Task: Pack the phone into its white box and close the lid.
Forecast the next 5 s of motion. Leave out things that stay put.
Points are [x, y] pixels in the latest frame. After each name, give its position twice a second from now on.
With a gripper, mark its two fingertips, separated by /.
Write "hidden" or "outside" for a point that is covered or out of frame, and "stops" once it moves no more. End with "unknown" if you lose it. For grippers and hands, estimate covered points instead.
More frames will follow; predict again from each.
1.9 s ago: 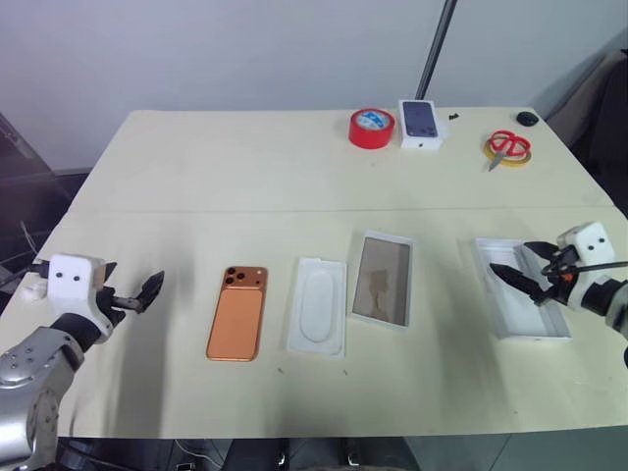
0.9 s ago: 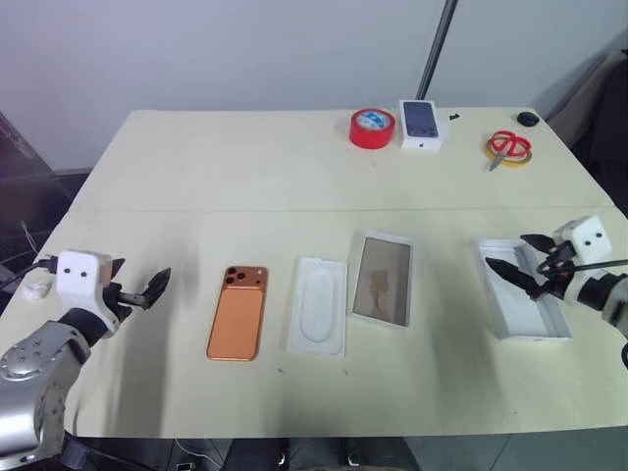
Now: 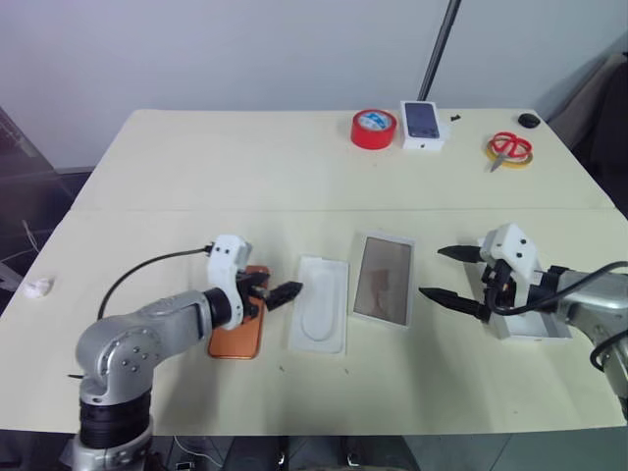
white insert tray: [318, 305] [320, 304] [312, 294] [295, 273] [304, 255] [329, 262] [342, 271] [345, 277] stops
white box base with brown interior: [383, 281] [383, 281] [383, 281] [370, 285] [348, 282] [345, 281] stops
left gripper: [303, 285]/[271, 276] [317, 297]/[306, 304] [299, 285]/[294, 299] [280, 268]/[277, 276] [289, 250]/[285, 256] [312, 256]/[308, 263] [311, 262]/[301, 264] [277, 262]/[254, 253] [256, 296]/[236, 275] [233, 285]/[201, 274] [230, 316]/[213, 320]
right gripper: [418, 288]/[437, 251] [411, 303]/[427, 262] [384, 333]/[390, 292] [367, 335]/[371, 320] [344, 332]/[344, 316] [364, 323]/[367, 295] [370, 297]/[374, 274] [348, 261]/[350, 254] [339, 261]/[341, 257] [320, 256]/[322, 253] [284, 292]/[285, 288]

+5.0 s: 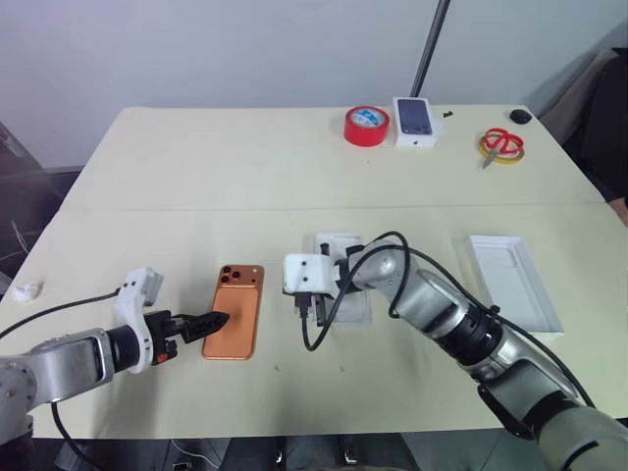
orange phone: [234, 312] [246, 310] [257, 307] [252, 309] [251, 307] [248, 273] [326, 256] [344, 279] stops
white box lid with orange phone picture: [514, 285] [515, 285] [520, 288] [513, 284] [513, 283] [520, 287] [526, 288] stops
left gripper: [230, 316]/[213, 320] [253, 312]/[237, 319] [280, 305]/[255, 315] [275, 301]/[254, 313] [257, 305]/[246, 314] [246, 275]/[241, 281] [324, 258]/[318, 264] [342, 280]/[336, 286] [308, 280]/[301, 281] [274, 281]/[265, 276] [248, 277]/[239, 267]
right gripper: [284, 292]/[285, 288] [270, 307]/[271, 302] [279, 306]/[280, 301] [281, 305]/[282, 300] [286, 296]/[287, 292] [299, 246]/[301, 243] [382, 262]/[384, 259] [391, 267]/[394, 264] [364, 270]/[366, 267] [337, 274]/[339, 270] [316, 277]/[318, 273]

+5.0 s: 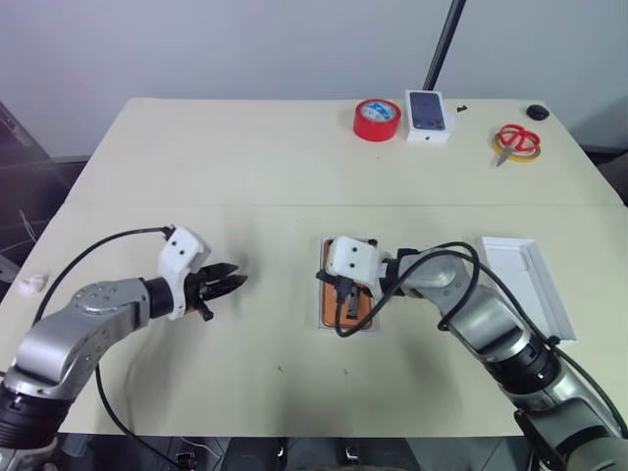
orange phone: [346, 283] [346, 283] [350, 280] [385, 282] [432, 291] [441, 292] [431, 289] stops
white box base with brown interior: [347, 285] [347, 285] [351, 282] [385, 284] [432, 293] [441, 294] [432, 291] stops
white box lid with orange phone picture: [527, 288] [527, 288] [529, 287] [551, 298] [552, 300] [550, 297] [540, 289] [528, 288] [446, 268] [363, 248] [382, 268]
left gripper: [248, 277]/[239, 267] [295, 278]/[292, 273] [321, 294]/[320, 290] [355, 296]/[354, 292] [403, 305]/[402, 301] [400, 298]/[399, 294] [352, 272]/[350, 268] [345, 290]/[344, 286] [333, 268]/[332, 264] [322, 245]/[320, 241] [361, 260]/[359, 257]
right gripper: [316, 277]/[318, 273] [367, 271]/[369, 268] [378, 287]/[380, 284] [410, 292]/[412, 288] [458, 306]/[460, 302] [475, 306]/[478, 301] [490, 293]/[499, 285] [481, 286]/[486, 290] [415, 269]/[421, 272] [350, 251]/[355, 254] [386, 250]/[390, 251]

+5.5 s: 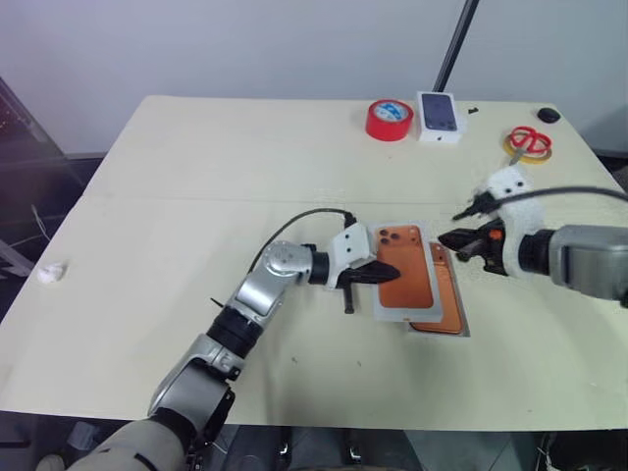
white box lid with orange phone picture: [404, 272] [417, 273] [430, 275] [442, 284] [444, 285] [446, 287] [444, 286] [443, 285] [441, 284] stops
left gripper: [400, 274]/[398, 271] [398, 271]/[396, 267] [400, 276]/[398, 273] [406, 276]/[404, 272] [407, 279]/[405, 275] [408, 283]/[406, 279] [408, 278]/[406, 274] [410, 272]/[408, 269] [408, 267]/[406, 264] [395, 255]/[394, 252] [418, 278]/[416, 274]
right gripper: [438, 238]/[441, 236] [443, 252]/[445, 248] [450, 261]/[452, 257] [463, 284]/[465, 280] [463, 289]/[465, 285] [462, 294]/[464, 290] [462, 291]/[464, 287] [462, 287]/[464, 283] [461, 283]/[463, 279] [472, 278]/[474, 274] [463, 305]/[465, 302]

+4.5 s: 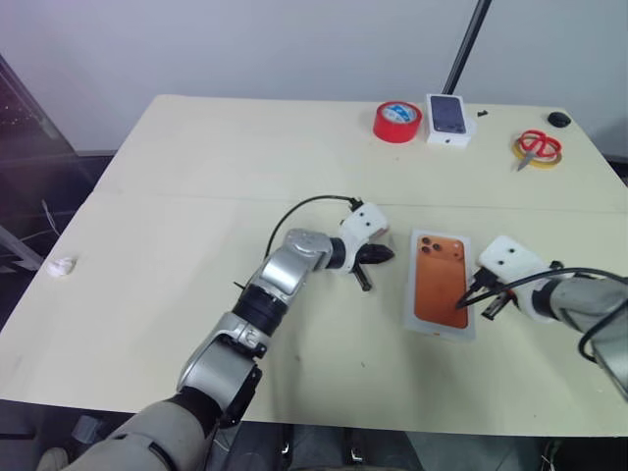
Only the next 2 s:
left gripper: [395, 255]/[394, 252] [418, 278]/[416, 274] [341, 179]/[339, 176] [217, 225]/[214, 223] [164, 248]/[160, 246]
right gripper: [472, 278]/[474, 274] [463, 305]/[465, 302] [450, 249]/[452, 246] [432, 239]/[434, 236] [434, 228]/[436, 225]

